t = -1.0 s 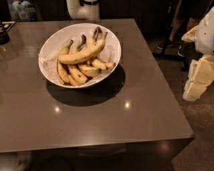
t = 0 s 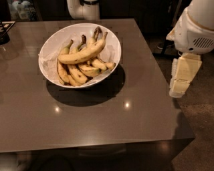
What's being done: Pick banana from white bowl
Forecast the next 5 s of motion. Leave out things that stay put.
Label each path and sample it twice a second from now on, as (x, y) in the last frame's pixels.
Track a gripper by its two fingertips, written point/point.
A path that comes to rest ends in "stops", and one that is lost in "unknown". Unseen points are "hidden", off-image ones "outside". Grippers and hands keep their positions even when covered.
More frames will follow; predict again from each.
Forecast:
robot gripper: (176, 96)/(174, 87) (170, 93)/(168, 84) (164, 90)/(163, 82) (154, 81)/(153, 73) (138, 74)/(137, 67) (133, 70)/(133, 63) (117, 64)/(116, 58) (104, 61)/(103, 55) (99, 61)/(98, 55) (93, 65)/(92, 57) (88, 65)/(88, 55)

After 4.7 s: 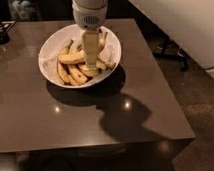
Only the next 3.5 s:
yellow banana: (85, 53) (85, 53) (85, 53) (85, 53) (85, 54) (87, 52) (90, 47) (91, 43)
robot gripper: (91, 66)/(90, 58) (87, 65)/(87, 54) (85, 65)/(85, 52) (85, 64)/(85, 51) (86, 63)/(85, 52) (87, 62)/(87, 52) (90, 57)/(90, 47) (92, 54)/(92, 44)

